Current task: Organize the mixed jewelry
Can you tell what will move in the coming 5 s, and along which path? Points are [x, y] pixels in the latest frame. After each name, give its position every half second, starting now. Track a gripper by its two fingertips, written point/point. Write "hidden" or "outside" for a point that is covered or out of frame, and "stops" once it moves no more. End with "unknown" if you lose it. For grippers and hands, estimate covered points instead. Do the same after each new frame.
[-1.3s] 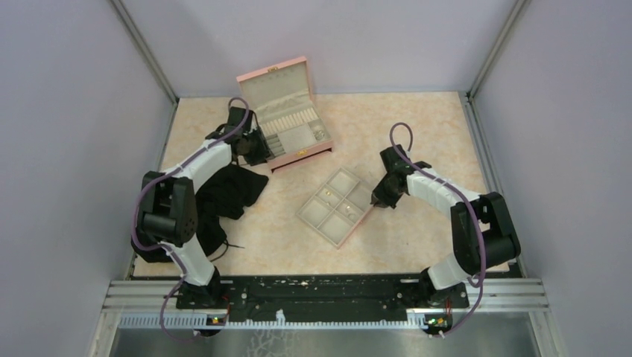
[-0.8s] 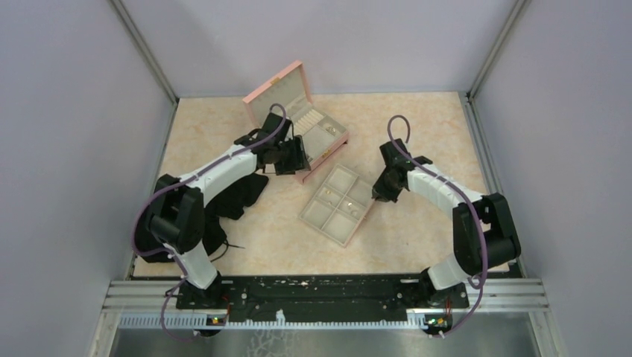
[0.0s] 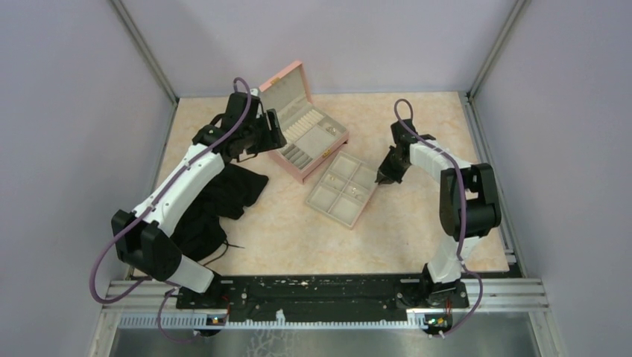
beige compartment drawer tray with jewelry: [343, 189] [343, 185] [344, 179] [342, 172] [341, 170] [340, 168] [330, 161] [324, 158] [316, 152] hidden hidden
robot's left gripper: [267, 146]/[286, 142] [264, 145]/[283, 141] [264, 149]/[283, 145] [263, 150]/[282, 146] [263, 152]/[281, 148] [262, 154]/[281, 150] [261, 156]/[280, 152] [256, 146]/[276, 141] [230, 113]/[250, 106] [235, 116]/[255, 109] [226, 96]/[247, 88]
robot's right gripper: [378, 182]/[379, 182] [379, 177]/[380, 177] [378, 173]/[379, 173] [377, 165]/[377, 166] [378, 162]/[379, 162] [376, 161]/[377, 162] [367, 158]/[367, 159] [358, 138]/[364, 147] [359, 160]/[359, 161] [333, 143]/[333, 143] [349, 147]/[350, 148]

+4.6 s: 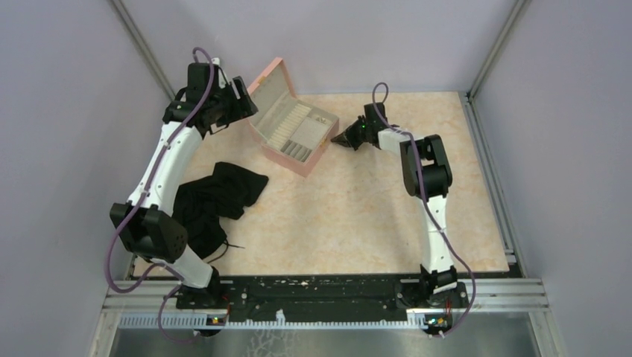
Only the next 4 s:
pink jewelry box with hinged lid: [290, 120] [289, 120] [294, 122] [300, 135] stops
robot's left gripper: [236, 116]/[256, 109] [218, 88]/[238, 79] [254, 97]/[271, 90] [300, 113]/[320, 115] [299, 129]/[317, 130] [295, 109]/[316, 109] [302, 141]/[323, 139] [268, 93]/[297, 91] [221, 107]/[251, 101]
robot's right gripper: [331, 141]/[331, 141] [366, 143]/[367, 146] [384, 162]/[387, 165] [386, 164]/[389, 167] [389, 165]/[393, 168] [392, 166]/[396, 169] [393, 168]/[396, 171] [405, 118]/[421, 126] [438, 87]/[468, 98]

